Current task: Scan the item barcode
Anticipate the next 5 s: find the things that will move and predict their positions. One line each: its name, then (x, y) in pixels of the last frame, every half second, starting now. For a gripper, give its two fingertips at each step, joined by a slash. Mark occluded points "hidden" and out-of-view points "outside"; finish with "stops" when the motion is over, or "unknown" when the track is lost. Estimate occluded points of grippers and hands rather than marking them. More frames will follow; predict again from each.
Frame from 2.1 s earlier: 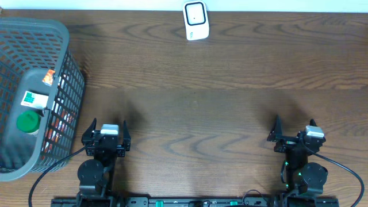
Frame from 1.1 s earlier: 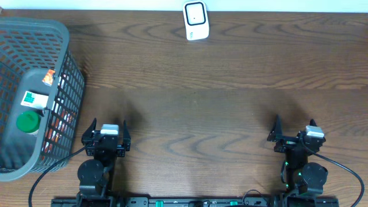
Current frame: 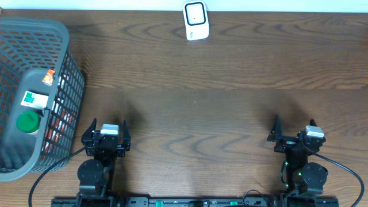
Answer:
robot's left gripper: (96, 119)/(123, 121) (96, 119)/(123, 121) (113, 117)/(138, 124) (127, 97)/(151, 110) (151, 91)/(167, 99) (104, 53)/(129, 60) (31, 55)/(54, 44) outside outside (1, 114)/(2, 87) (8, 115)/(17, 89)

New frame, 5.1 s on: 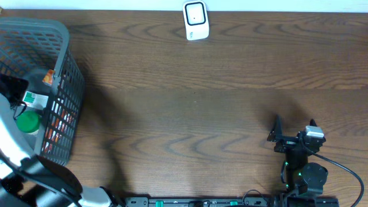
green-lidded jar: (29, 122) (29, 122) (29, 122) (29, 122) hidden hidden hidden (2, 81) (85, 35) (179, 70) (185, 98)
robot's left gripper: (11, 117)/(20, 92) (18, 123)/(28, 100) (18, 127)/(28, 104) (27, 135)/(36, 113) (27, 135)/(36, 114) (31, 134)/(38, 118) (30, 135)/(37, 118) outside (79, 43)/(87, 25) (170, 72)/(187, 64) (175, 93)/(192, 96)

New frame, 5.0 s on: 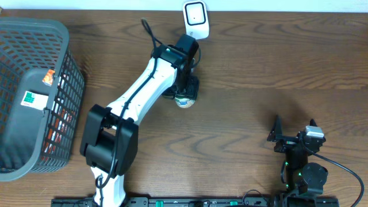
white and green box: (39, 102) (39, 102) (39, 102) (39, 102) (39, 102) (39, 102) (39, 102) (39, 102) (39, 102) (26, 97) (31, 87)
robot's left gripper: (175, 93)/(192, 96) (179, 95)/(196, 104) (154, 24)/(187, 42) outside/(8, 56) (16, 103)/(29, 75) (25, 108)/(37, 83) (28, 112)/(38, 88) (34, 115)/(43, 92) (37, 110)/(41, 98) (18, 110)/(23, 98) (4, 84)/(6, 68)

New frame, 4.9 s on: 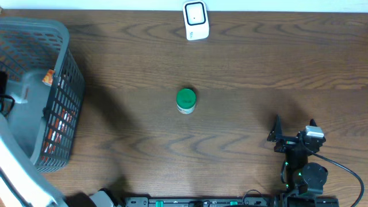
white and green box: (10, 91) (88, 76) (131, 82) (158, 94) (162, 99) stops
robot's left gripper: outside (78, 65)/(85, 52) (132, 81)/(143, 73) (150, 95)/(160, 89) (152, 100)/(165, 92) (148, 91)/(170, 79) (101, 57)/(126, 36) (30, 71)/(51, 40) (1, 87)/(14, 52) (21, 96)/(32, 68) (31, 91)/(45, 67)

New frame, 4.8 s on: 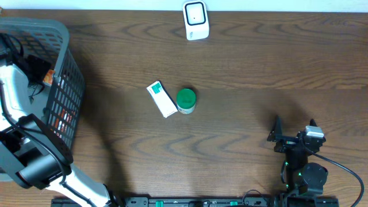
small orange and white packet: (52, 78) hidden hidden hidden hidden (80, 35) hidden hidden hidden hidden hidden
robot's left gripper: (29, 95)/(43, 70) (41, 95)/(55, 72) (51, 92)/(61, 77) (49, 93)/(56, 83) (3, 81)/(10, 66) (82, 53)/(96, 43) (143, 71)/(157, 65) (211, 95)/(225, 95) (204, 115)/(225, 116) (198, 66)/(229, 68) (14, 72)/(38, 39)

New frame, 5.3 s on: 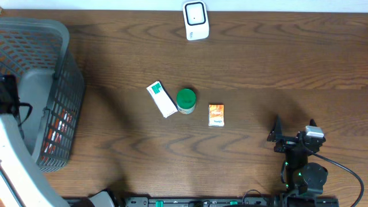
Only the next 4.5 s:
long red snack pack: (58, 129) (58, 129) (58, 129) (58, 129) (58, 129) (58, 129) (61, 106) (68, 50) (93, 14) (191, 61)
robot's left gripper: (6, 132)/(1, 94) (30, 129)/(18, 103) (46, 129)/(32, 111) (54, 132)/(41, 116) (57, 131)/(48, 121) (55, 128)/(53, 124) (54, 117)/(52, 113) outside (128, 8)/(129, 3) (221, 74)/(226, 74)

